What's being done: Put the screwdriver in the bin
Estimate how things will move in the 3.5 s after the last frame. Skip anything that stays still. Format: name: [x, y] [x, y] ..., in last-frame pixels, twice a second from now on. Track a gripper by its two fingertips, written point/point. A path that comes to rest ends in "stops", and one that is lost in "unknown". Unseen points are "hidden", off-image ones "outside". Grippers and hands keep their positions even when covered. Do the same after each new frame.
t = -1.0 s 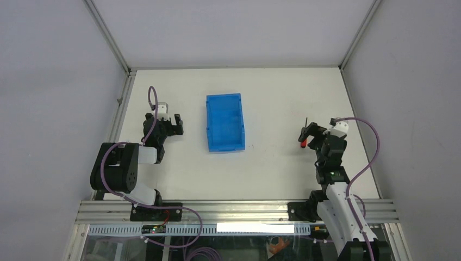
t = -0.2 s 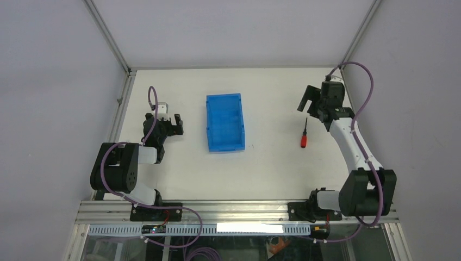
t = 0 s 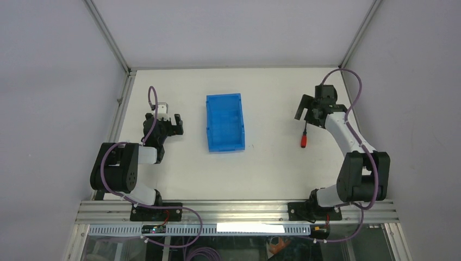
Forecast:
red-handled screwdriver: [305, 133] [305, 133] [302, 122] [267, 97] [226, 107] [225, 123] [224, 131] [224, 131]
robot's right gripper: [299, 118]/[319, 124] [301, 137]/[308, 139] [308, 128]/[311, 129] [267, 101]/[270, 100] [226, 114]/[229, 113] [225, 132]/[227, 131] [221, 129]/[229, 127] [234, 98]/[257, 93]

